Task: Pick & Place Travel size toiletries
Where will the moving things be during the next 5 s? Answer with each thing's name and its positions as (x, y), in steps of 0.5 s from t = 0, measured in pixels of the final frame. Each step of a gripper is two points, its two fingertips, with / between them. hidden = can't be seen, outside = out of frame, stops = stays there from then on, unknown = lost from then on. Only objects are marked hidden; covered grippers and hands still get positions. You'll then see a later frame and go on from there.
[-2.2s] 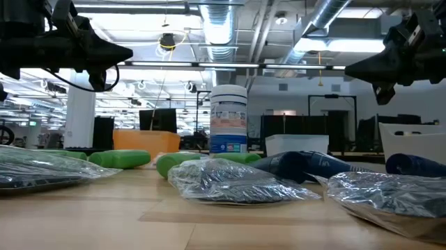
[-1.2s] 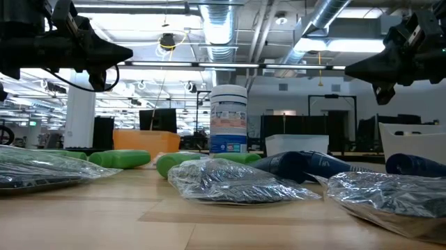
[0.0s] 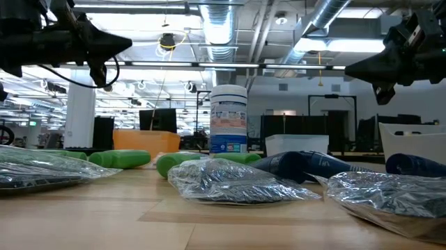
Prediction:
robot's left gripper: (133, 44)/(133, 44) outside outside outside (128, 47)/(128, 47) (110, 84)/(110, 84) (101, 104)/(116, 96) (129, 61)/(140, 48) (122, 92)/(134, 80) (121, 95)/(135, 82) outside

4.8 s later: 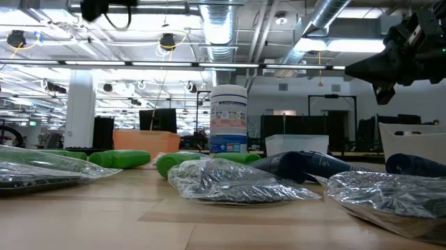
robot's left gripper: (138, 6)/(139, 2) outside (93, 4)/(92, 4) (90, 19)/(90, 19) (89, 29)/(89, 29) (108, 39)/(108, 38) (101, 77)/(99, 64) (110, 107)/(116, 99) (96, 136)/(113, 121) (80, 163)/(103, 158) (90, 162)/(115, 158)

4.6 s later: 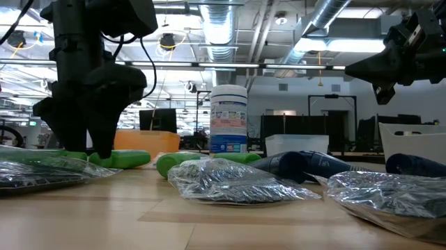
green travel-size bottle: (120, 159) (120, 159) (120, 159) (124, 150) (142, 104) (149, 85) (150, 107) hidden hidden hidden hidden
robot's left gripper: (82, 163)/(106, 158) (92, 162)/(118, 158) (85, 172)/(111, 169) (87, 172)/(96, 172) (116, 125)/(124, 121) (148, 83)/(154, 79) (142, 116)/(148, 114) (137, 139)/(144, 139) (141, 132)/(151, 130) (143, 45)/(144, 26) (107, 81)/(93, 63)

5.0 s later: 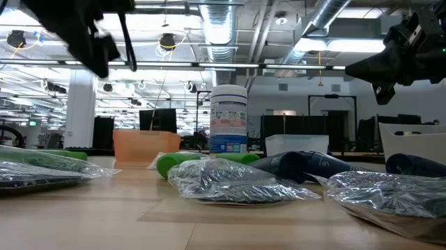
green travel-size bottle: (50, 160) (50, 160) (50, 160) (45, 161) (35, 156) (100, 110) (152, 90) (155, 111) hidden hidden hidden
robot's left gripper: (107, 81)/(93, 63) (92, 145)/(73, 139) (88, 165)/(73, 166) (81, 172)/(73, 174) (76, 172)/(72, 172) (146, 89)/(149, 84) (170, 77)/(174, 75) (169, 118)/(174, 119) (167, 134)/(172, 134) (171, 131)/(179, 130) (155, 78)/(161, 67)

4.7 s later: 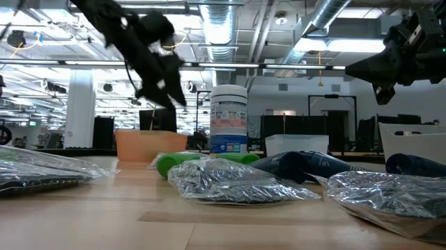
green travel-size bottle: (3, 162) (3, 162) (3, 162) (3, 162) (3, 162) (12, 152) (28, 135) (43, 117) (144, 87) (145, 102) (147, 125)
robot's left gripper: (176, 110)/(186, 105) (129, 54)/(130, 32) outside outside outside outside outside (53, 130)/(76, 122) (143, 93)/(156, 86) (144, 102)/(155, 100) (142, 128)/(153, 128)

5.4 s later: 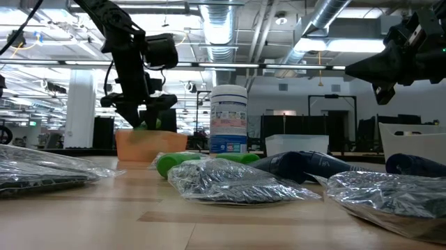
green travel-size bottle: (147, 128) (144, 143) (142, 149) stops
robot's left gripper: (142, 130)/(153, 132) (141, 131)/(154, 132) (162, 108)/(174, 103) (192, 37)/(189, 19) (211, 60)/(193, 48) (221, 94)/(223, 73) (170, 117)/(190, 93) (155, 131)/(181, 115) (153, 153)/(181, 141) (165, 151)/(194, 136) (172, 146)/(202, 128)

